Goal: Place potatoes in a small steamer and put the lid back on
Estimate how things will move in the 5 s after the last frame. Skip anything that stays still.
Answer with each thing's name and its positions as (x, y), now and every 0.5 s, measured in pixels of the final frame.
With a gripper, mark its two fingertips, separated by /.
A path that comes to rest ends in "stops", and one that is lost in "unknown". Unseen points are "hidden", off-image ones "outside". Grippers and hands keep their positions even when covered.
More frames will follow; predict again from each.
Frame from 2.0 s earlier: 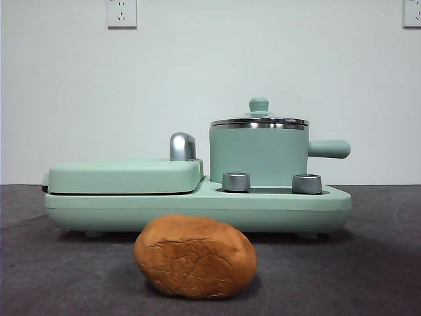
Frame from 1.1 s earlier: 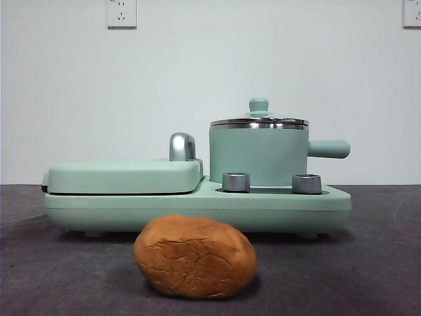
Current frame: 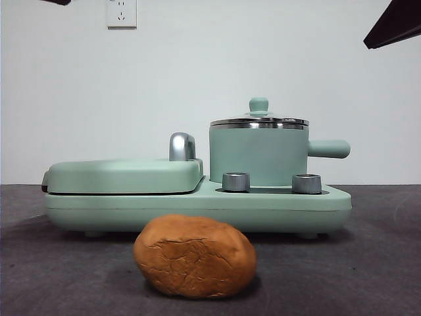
glass lid with green knob: (259, 117) (259, 117) (259, 117) (259, 117) (259, 117) (259, 117) (259, 117) (260, 117) (252, 92) (237, 43) (185, 21)
left gripper: (67, 4)/(71, 0) outside (162, 17)/(185, 4) (223, 42)/(247, 31) (249, 79)/(272, 71) (253, 105)/(274, 100) (265, 108)/(273, 105) (269, 109)/(272, 106) (262, 83)/(265, 80) (246, 29)/(250, 27) outside
right gripper: (364, 42)/(370, 48) (357, 42)/(376, 46) stops

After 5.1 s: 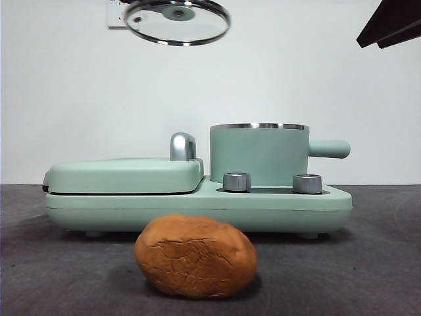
glass lid with green knob: (178, 19) (114, 7) (40, 11) (5, 9) (3, 6) stops
brown potato: (195, 256) (195, 256) (195, 256) (195, 256) (195, 256) (196, 256) (222, 238) (273, 33) (283, 43) (271, 94) (262, 114)
right gripper: (359, 45)/(380, 47) (358, 44)/(380, 48) (321, 43)/(343, 53) (254, 79)/(276, 88) (207, 177)/(229, 169) (180, 251)/(203, 232) (216, 239)/(234, 219) (259, 20)/(296, 16) (271, 35)/(299, 28) (260, 89)/(283, 83) (249, 120)/(270, 115)

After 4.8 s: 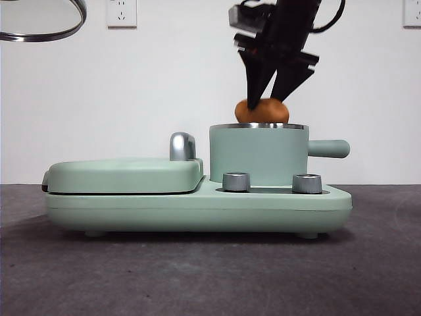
glass lid with green knob: (3, 5) (3, 5) (3, 5) (4, 5) (8, 5) (57, 14) (141, 33) (209, 42) (236, 71) (253, 96) (255, 111)
left gripper: outside outside outside outside outside outside (158, 9)/(166, 12) (217, 21)/(223, 21) (245, 56)/(250, 54) (263, 85)/(266, 83) (265, 101)/(268, 98)
right gripper: (251, 109)/(274, 103) (245, 133)/(267, 128) (240, 95)/(271, 97) outside outside outside outside outside outside outside outside

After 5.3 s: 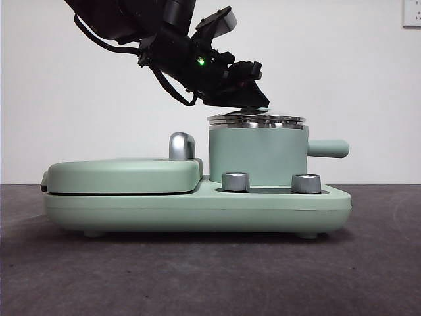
left gripper: (266, 105)/(269, 103) (266, 105)/(270, 103) (267, 106)/(271, 103) (268, 107)/(271, 104) (267, 108)/(270, 105) (267, 109)/(270, 105) (267, 109)/(270, 106) (267, 109)/(271, 106) (252, 110)/(276, 105) (247, 108)/(273, 101) (212, 72)/(238, 57)

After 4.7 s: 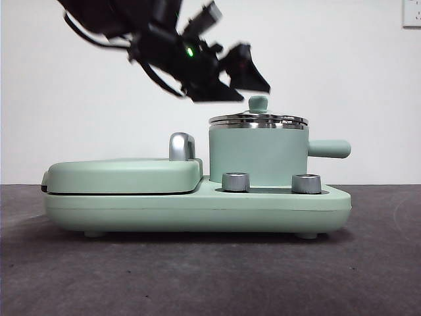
left gripper: (243, 99)/(270, 90) (185, 47)/(210, 27) (100, 45)/(129, 12) outside outside outside outside outside outside outside outside

